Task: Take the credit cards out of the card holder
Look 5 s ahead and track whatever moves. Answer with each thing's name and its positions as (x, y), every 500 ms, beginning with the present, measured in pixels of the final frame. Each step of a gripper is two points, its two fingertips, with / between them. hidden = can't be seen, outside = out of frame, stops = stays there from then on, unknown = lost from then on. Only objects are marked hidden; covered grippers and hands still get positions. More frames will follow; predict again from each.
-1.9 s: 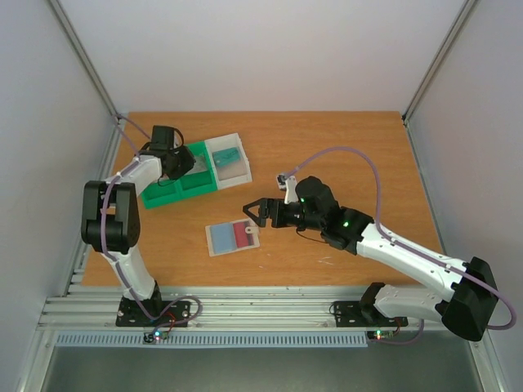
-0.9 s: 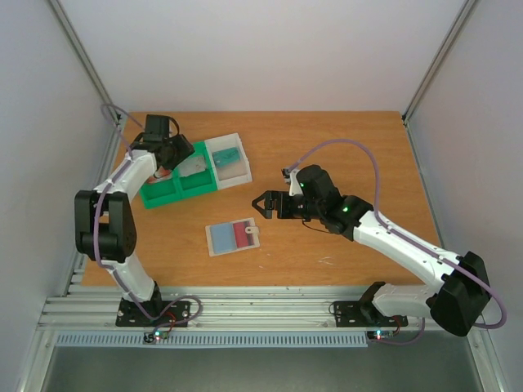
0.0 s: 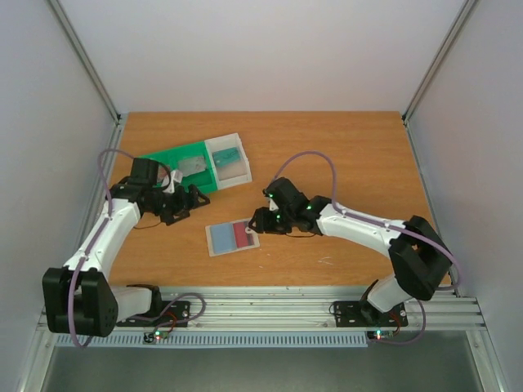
robot's left gripper: (191, 213)/(209, 201) (212, 229)/(224, 220) (223, 230)/(230, 223) (225, 234)/(231, 228) (229, 232)/(234, 228) (231, 235)/(232, 233) (231, 235)/(231, 235) (230, 235)/(230, 235) stops
robot's right gripper: (250, 228)/(261, 223) (248, 230)/(256, 227) (249, 234)/(253, 233) (248, 240)/(252, 238) (250, 241)/(253, 240) (245, 240)/(250, 238) (244, 237)/(250, 235) (246, 238)/(253, 235) (242, 238)/(249, 235) (236, 234)/(243, 232) (236, 232)/(243, 230)

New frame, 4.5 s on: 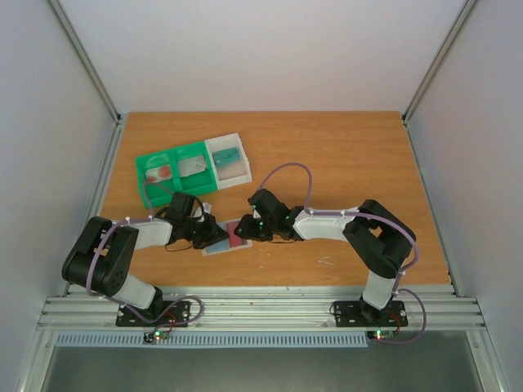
robot's left gripper: (229, 236)/(230, 235) (225, 236)/(227, 234) (207, 235)/(217, 230) (205, 239)/(211, 236) (208, 239)/(213, 236) (209, 239)/(214, 236) (209, 239)/(214, 236) (209, 239)/(214, 236) (213, 238)/(217, 236) (208, 232)/(215, 228) (215, 231)/(219, 229)
robot's right gripper: (235, 234)/(242, 232) (236, 232)/(243, 231) (241, 231)/(248, 230) (242, 236)/(249, 234) (240, 236)/(248, 234) (240, 238)/(249, 235) (234, 234)/(242, 231) (230, 232)/(238, 230) (224, 231)/(231, 228) (226, 233)/(231, 231) (229, 234)/(234, 232)

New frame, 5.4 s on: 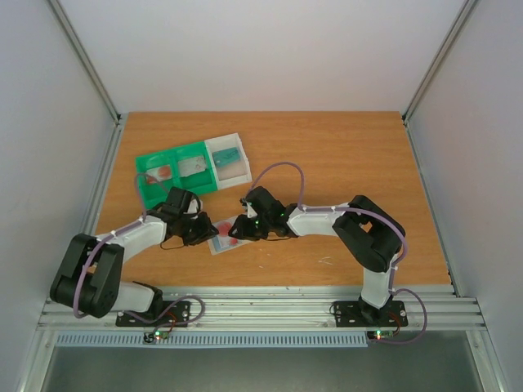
red and white credit card: (228, 234) (229, 233) (230, 233) (230, 232) (239, 227) (238, 218) (235, 204) (239, 203) (244, 211) (248, 223) (253, 235)
robot's left gripper: (217, 233)/(219, 232) (219, 234)/(221, 233) (219, 234)/(221, 232) (220, 234)/(222, 232) (219, 234)/(222, 232) (219, 224)/(229, 214) (227, 207)/(230, 202) (232, 203)/(232, 203) (239, 210)/(239, 210) (249, 234)/(249, 234) (249, 238)/(249, 238)
robot's right gripper: (230, 235)/(235, 233) (232, 235)/(236, 233) (235, 235)/(239, 233) (236, 232)/(236, 232) (244, 227)/(244, 227) (245, 218)/(245, 218) (242, 207)/(242, 207) (244, 212)/(248, 210) (260, 207)/(267, 197) (261, 225)/(266, 215) (260, 228)/(261, 226)

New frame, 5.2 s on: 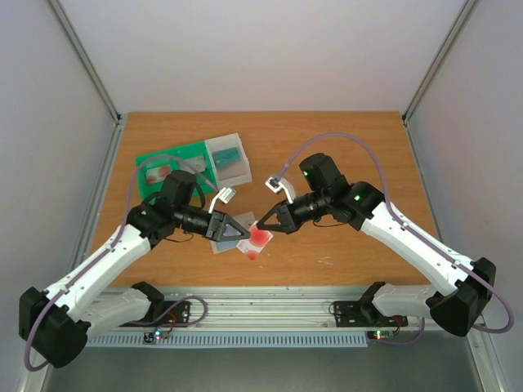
red and white credit card: (255, 240) (253, 217) (255, 194) (255, 183) (254, 183) (246, 178) (217, 165) (170, 164) (152, 168) stops
robot's left gripper: (247, 235)/(249, 236) (225, 209)/(238, 210) (231, 199)/(236, 194) (237, 193)/(238, 189) (238, 191)/(238, 191) (238, 190)/(238, 190) (206, 164)/(206, 164) (160, 168)/(160, 168) (144, 171)/(144, 171) stops
robot's right gripper: (259, 226)/(259, 226) (262, 204)/(262, 204) (269, 185)/(269, 185) (271, 176)/(271, 176) (269, 176)/(269, 176) (268, 189)/(283, 184) (277, 208)/(297, 197) (276, 213)/(297, 201) stops

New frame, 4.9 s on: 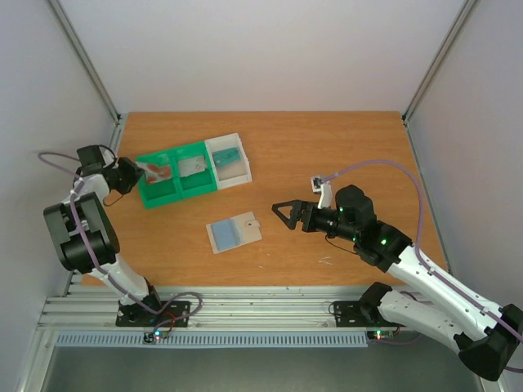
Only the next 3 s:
robot's left gripper: (144, 170)/(144, 170) (150, 169)/(150, 169) (152, 170)/(152, 170) (153, 172)/(154, 170) (150, 172)/(155, 167) (140, 172)/(157, 152) (171, 181)/(190, 167)
robot's right gripper: (273, 214)/(293, 202) (273, 214)/(293, 202) (274, 214)/(294, 201) (274, 215)/(294, 203) (274, 215)/(295, 203) (275, 215)/(296, 203) (285, 206)/(311, 195)

